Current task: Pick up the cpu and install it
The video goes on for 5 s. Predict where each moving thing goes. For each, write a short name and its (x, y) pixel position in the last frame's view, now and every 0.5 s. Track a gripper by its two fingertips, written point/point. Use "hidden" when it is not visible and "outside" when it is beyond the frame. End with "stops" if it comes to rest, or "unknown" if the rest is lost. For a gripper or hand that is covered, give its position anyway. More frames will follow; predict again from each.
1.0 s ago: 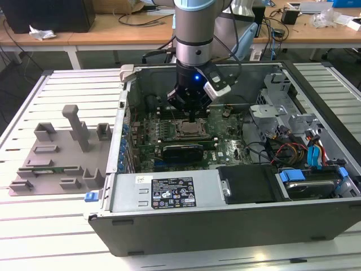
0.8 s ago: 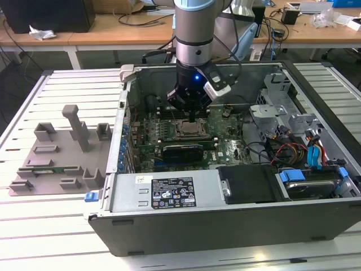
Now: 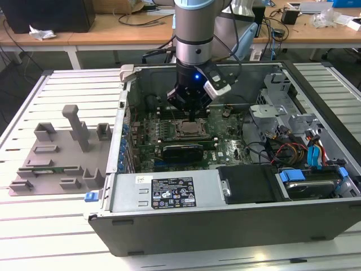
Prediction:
gripper: (192, 121)/(192, 121) (191, 121)/(191, 121) (189, 121)/(189, 121) (186, 121)/(186, 121) (183, 121)/(182, 121) (177, 121)/(177, 121) (174, 121)/(173, 121) (173, 120)/(173, 120) (173, 117)/(173, 117) (173, 115)/(173, 115) (170, 115)/(170, 115)

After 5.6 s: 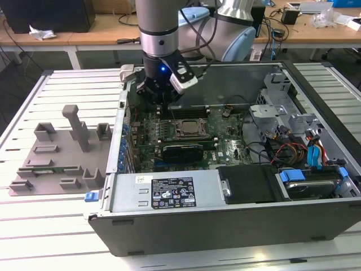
thin metal CPU socket lever: (173, 115) (174, 114) (174, 114) (175, 113) (179, 113) (187, 114) stops
gripper: (166, 113)/(166, 113) (165, 107)/(165, 107) (165, 105)/(164, 106) (170, 105)/(170, 105) (179, 105)/(179, 105) (186, 105)/(186, 105) (187, 105)/(187, 105) (187, 108)/(187, 108) (188, 112)/(187, 112) (188, 114)/(188, 114) (189, 115)/(189, 116)

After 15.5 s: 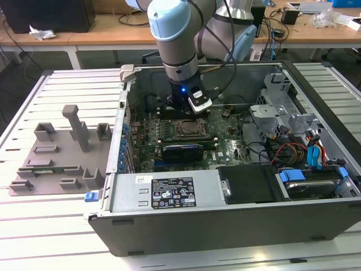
gripper: (195, 118)/(194, 118) (195, 117)/(195, 117) (195, 117)/(195, 117) (196, 116)/(195, 116) (197, 119)/(196, 119) (198, 121)/(198, 121) (197, 121)/(196, 121) (191, 122)/(191, 122) (190, 123)/(190, 123) stops

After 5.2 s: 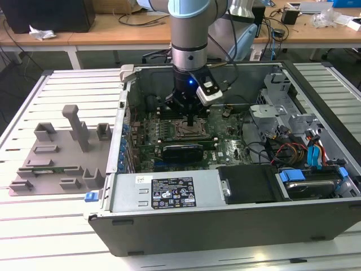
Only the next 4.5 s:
gripper: (191, 125)/(191, 125) (191, 121)/(191, 121) (191, 119)/(191, 119) (191, 119)/(191, 119) (191, 119)/(191, 119) (192, 120)/(191, 120) (192, 124)/(192, 124) (192, 127)/(192, 127) (193, 130)/(193, 130) (185, 133)/(185, 133)

